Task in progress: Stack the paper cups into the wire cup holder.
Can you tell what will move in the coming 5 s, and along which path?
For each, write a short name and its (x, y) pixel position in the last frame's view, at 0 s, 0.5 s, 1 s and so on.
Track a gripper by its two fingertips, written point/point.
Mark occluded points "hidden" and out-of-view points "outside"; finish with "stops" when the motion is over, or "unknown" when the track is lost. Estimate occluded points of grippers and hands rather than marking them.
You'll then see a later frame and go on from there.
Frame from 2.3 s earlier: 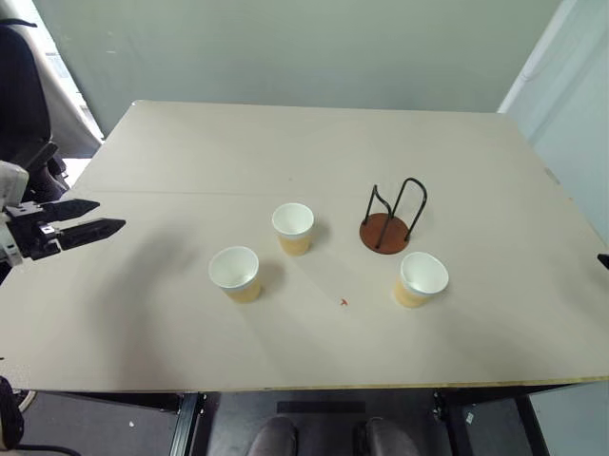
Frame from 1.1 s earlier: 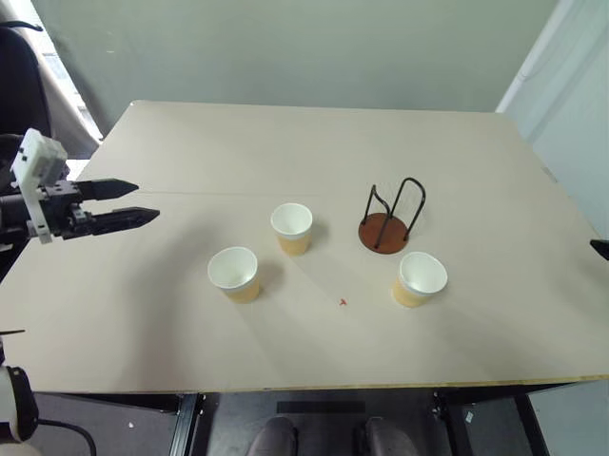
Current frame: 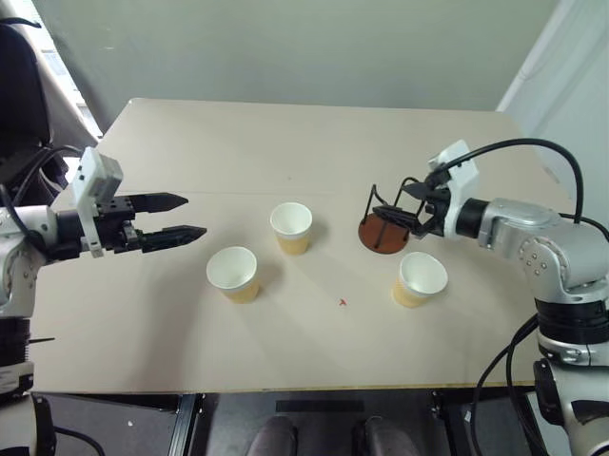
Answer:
wire cup holder with wooden base: (389, 219) (387, 219) (367, 238) (349, 270) (338, 305) stops
tan paper cup: (420, 279) (420, 279) (420, 279) hidden hidden (420, 279) (420, 279) (419, 280) (417, 281) (416, 282) (390, 261)
left gripper: (188, 200)/(207, 230) (182, 196)/(202, 226) (177, 192)/(198, 222) (177, 191)/(197, 221) (177, 192)/(195, 223) (181, 193)/(195, 226) (199, 211)/(199, 256) (211, 221)/(206, 270) (221, 228)/(213, 279) (230, 235)/(221, 288) (229, 234)/(220, 287)
right gripper: (402, 187)/(372, 209) (388, 202)/(372, 213) (367, 230)/(363, 236) (354, 270)/(352, 278) (350, 311)/(348, 320) (347, 301)/(359, 340) (384, 228)/(397, 284) (400, 232)/(408, 276) (409, 257)/(410, 285) (418, 283)/(413, 294) (399, 262)/(394, 278)

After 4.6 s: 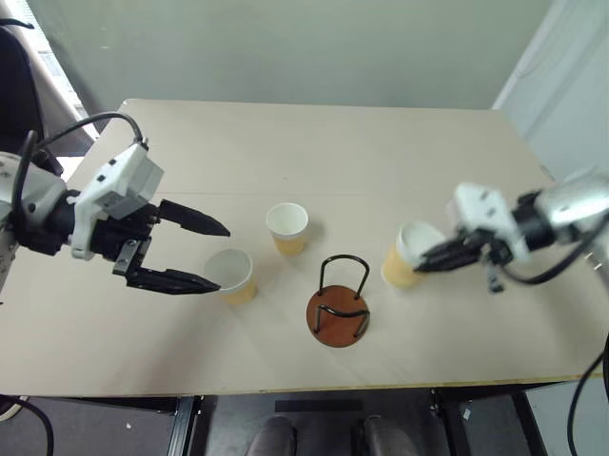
tan paper cup: (413, 254) (384, 262) (356, 271) (346, 293) (343, 294) (342, 294) (345, 294) (349, 295) stops
tan paper cup: (234, 275) (234, 275) (234, 275) (234, 275) (234, 275) (234, 275) (246, 267) (318, 232) (351, 238) (353, 262) (355, 285)
left gripper: (230, 234)/(221, 288) (229, 234)/(220, 287) (227, 235)/(220, 287) (232, 245)/(221, 294) (237, 257)/(223, 302) (240, 276)/(234, 297) (245, 270)/(245, 279) (303, 231)/(305, 244) (341, 227)/(334, 250) (358, 233)/(334, 269) (375, 239)/(334, 288)
right gripper: (420, 256)/(413, 270) (394, 264)/(390, 280) (368, 271)/(366, 290) (422, 256)/(437, 292) (500, 233)/(521, 286) (523, 225)/(542, 286) (517, 222)/(532, 281) (517, 223)/(535, 289) (513, 224)/(530, 293) (511, 224)/(525, 291) (509, 223)/(520, 289)

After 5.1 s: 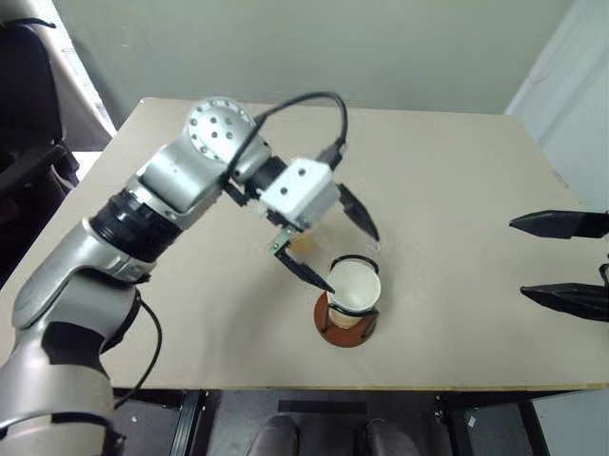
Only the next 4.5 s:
tan paper cup: (304, 227) (304, 227) (304, 227) (301, 226) (338, 164) (347, 238) (350, 257) (357, 287) stops
left gripper: (379, 240)/(334, 292) (311, 205)/(291, 247) (305, 217)/(288, 254) (299, 230)/(299, 238) (328, 165)/(332, 178) (333, 241)/(333, 254) (335, 262)/(333, 273) (352, 265)/(320, 297) (304, 200)/(295, 247) (164, 217)/(184, 241)
right gripper: (509, 223)/(520, 289) (509, 219)/(520, 285) (505, 228)/(515, 294) (504, 232)/(513, 298) (510, 224)/(521, 293) (509, 225)/(519, 294) (508, 224)/(516, 291) (507, 224)/(514, 291) (514, 238)/(510, 289) (607, 249)/(606, 276)

